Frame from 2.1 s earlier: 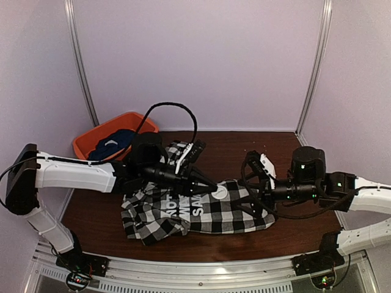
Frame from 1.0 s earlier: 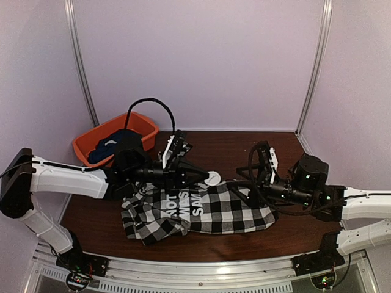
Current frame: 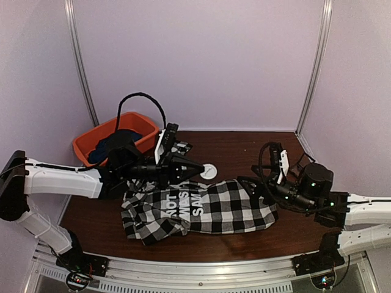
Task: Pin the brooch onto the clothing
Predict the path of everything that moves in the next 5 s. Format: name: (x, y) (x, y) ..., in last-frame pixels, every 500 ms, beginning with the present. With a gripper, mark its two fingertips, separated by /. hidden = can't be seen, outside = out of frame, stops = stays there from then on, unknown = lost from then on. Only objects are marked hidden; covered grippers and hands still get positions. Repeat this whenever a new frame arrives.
round white brooch: (208, 172) (204, 165) (202, 161) (198, 156) (198, 155) (196, 154) stops
left gripper: (205, 170)/(205, 167) (200, 163)/(200, 161) (197, 159)/(197, 156) (194, 154)/(194, 152) (194, 154)/(194, 152) (192, 153)/(192, 151) (191, 153)/(191, 151) (191, 153)/(191, 151) (191, 154)/(191, 151) (191, 154)/(191, 151) (190, 156)/(191, 147)
right gripper: (237, 178)/(251, 168) (239, 168)/(255, 159) (238, 160)/(255, 150) (220, 164)/(237, 152) (213, 160)/(227, 147) (209, 160)/(221, 149) (205, 161)/(215, 151) (200, 162)/(209, 152) (198, 159)/(204, 151) (198, 157)/(201, 152) (197, 157)/(199, 155)

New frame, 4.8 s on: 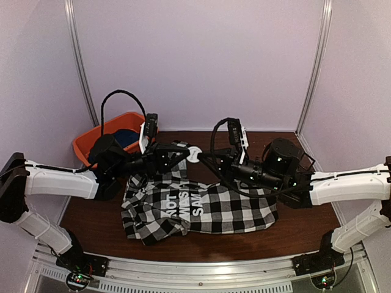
round white brooch: (194, 154) (200, 168) (213, 193) (216, 204) (215, 207) (215, 209) stops
left gripper: (190, 153)/(190, 151) (194, 164)/(195, 150) (202, 178)/(202, 158) (207, 196)/(208, 175) (210, 201)/(211, 184) (212, 207)/(214, 192) (214, 210)/(215, 198) (215, 211)/(216, 200) (216, 209)/(217, 200) (215, 209)/(215, 198) (212, 208)/(213, 195)
right gripper: (197, 156)/(199, 154) (204, 169)/(205, 167) (217, 192)/(218, 190) (219, 203)/(219, 201) (218, 205)/(219, 203) (218, 208)/(219, 206) stops

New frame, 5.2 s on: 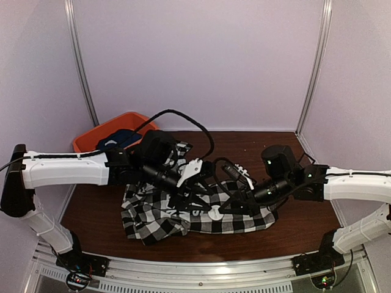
round white brooch: (216, 212) (214, 211) (214, 209) (219, 205) (235, 198) (261, 194) (278, 195) (284, 195) (282, 196) (280, 196) (278, 195)
left gripper: (211, 208)/(213, 193) (214, 210)/(215, 198) (215, 210)/(216, 200) (212, 204)/(212, 188) (213, 197)/(212, 168) (227, 206)/(232, 173) (238, 220)/(247, 192) (237, 224)/(247, 200) (237, 222)/(248, 198) (234, 217)/(247, 192) (232, 212)/(247, 187)
right gripper: (219, 211)/(219, 209) (217, 209)/(218, 208) (217, 208)/(218, 206) (221, 204)/(222, 202) (237, 197)/(237, 195) (261, 195)/(261, 193) (278, 196)/(279, 193) (284, 196)/(284, 194) (282, 197)/(283, 195) (280, 197)/(281, 194) (278, 197)/(278, 194)

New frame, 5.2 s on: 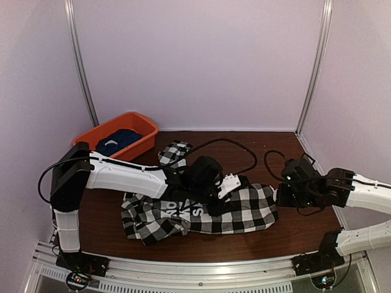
left gripper: (230, 209)/(247, 184) (232, 222)/(245, 196) (229, 224)/(239, 204) (227, 223)/(234, 213) (228, 216)/(231, 214) (227, 216)/(230, 214) (224, 219)/(238, 210) (224, 220)/(241, 210) (225, 222)/(243, 212) (226, 222)/(244, 214) (229, 217)/(246, 214)

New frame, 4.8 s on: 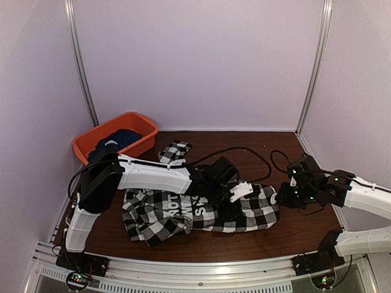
left gripper: (226, 220)/(243, 216) (229, 218)/(246, 216) (228, 218)/(242, 216) (228, 217)/(242, 215) (230, 219)/(243, 217) (231, 222)/(244, 219) (232, 221)/(241, 219) (234, 218)/(239, 217) (234, 214)/(238, 213) stops

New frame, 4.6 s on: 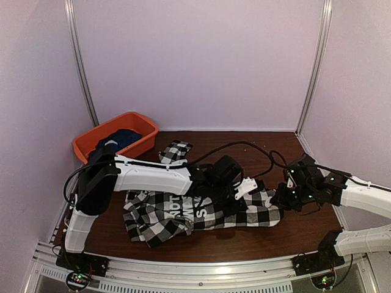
round white brooch: (270, 202) (272, 195) (262, 207) (257, 213) (259, 211) (261, 210) (260, 212) (258, 213) stops
right gripper: (270, 202)/(271, 200) (272, 195)/(272, 193) (263, 207)/(264, 205) (258, 213)/(258, 210) (259, 211)/(260, 208) (261, 210)/(261, 208) (260, 212)/(260, 209) (258, 213)/(258, 211) stops

